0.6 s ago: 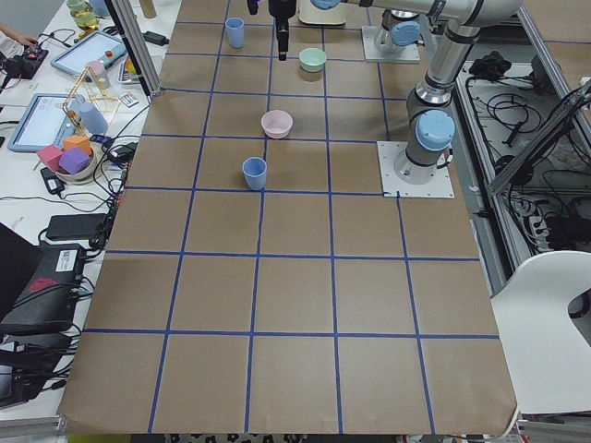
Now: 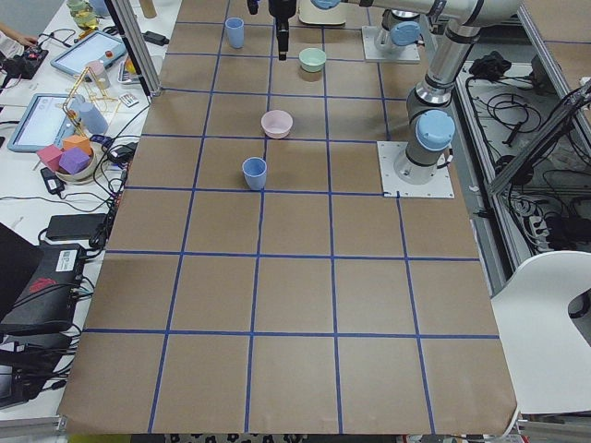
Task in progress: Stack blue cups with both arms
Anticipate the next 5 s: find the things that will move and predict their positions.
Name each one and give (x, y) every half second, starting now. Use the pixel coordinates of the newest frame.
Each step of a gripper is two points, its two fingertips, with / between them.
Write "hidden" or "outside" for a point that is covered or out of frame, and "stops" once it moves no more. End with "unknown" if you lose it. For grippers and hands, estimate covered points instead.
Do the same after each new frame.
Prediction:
blue cup: (255, 174) (255, 174) (255, 174) (255, 174) (255, 174) (251, 155) (243, 113) (261, 95) (289, 87) (305, 83) (306, 82)
blue cup: (235, 32) (235, 32) (235, 32) (235, 32) (235, 32) (235, 32) hidden hidden hidden (239, 30) (247, 25)
right gripper: (283, 60)/(283, 57) (266, 94)/(266, 91) (250, 129)/(250, 125) (249, 160)/(250, 155) (251, 165)/(252, 159) (249, 148)/(250, 144) (242, 105)/(242, 102) (258, 87)/(258, 84) (284, 79)/(284, 76) (292, 68)/(292, 65) (278, 52)/(278, 50)

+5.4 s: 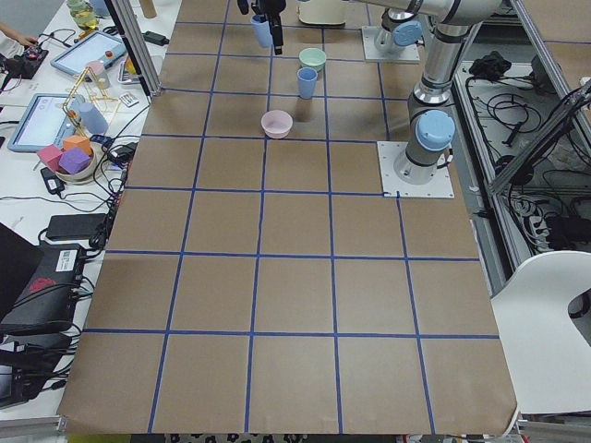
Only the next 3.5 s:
blue cup: (262, 31) (284, 43) (301, 52) (304, 58) (304, 66) (305, 71) stops
left gripper: (260, 22)/(260, 19) (281, 33)/(281, 31) (297, 43)/(297, 40) (300, 48)/(300, 46) (302, 53)/(302, 50) (304, 55)/(303, 52) outside outside

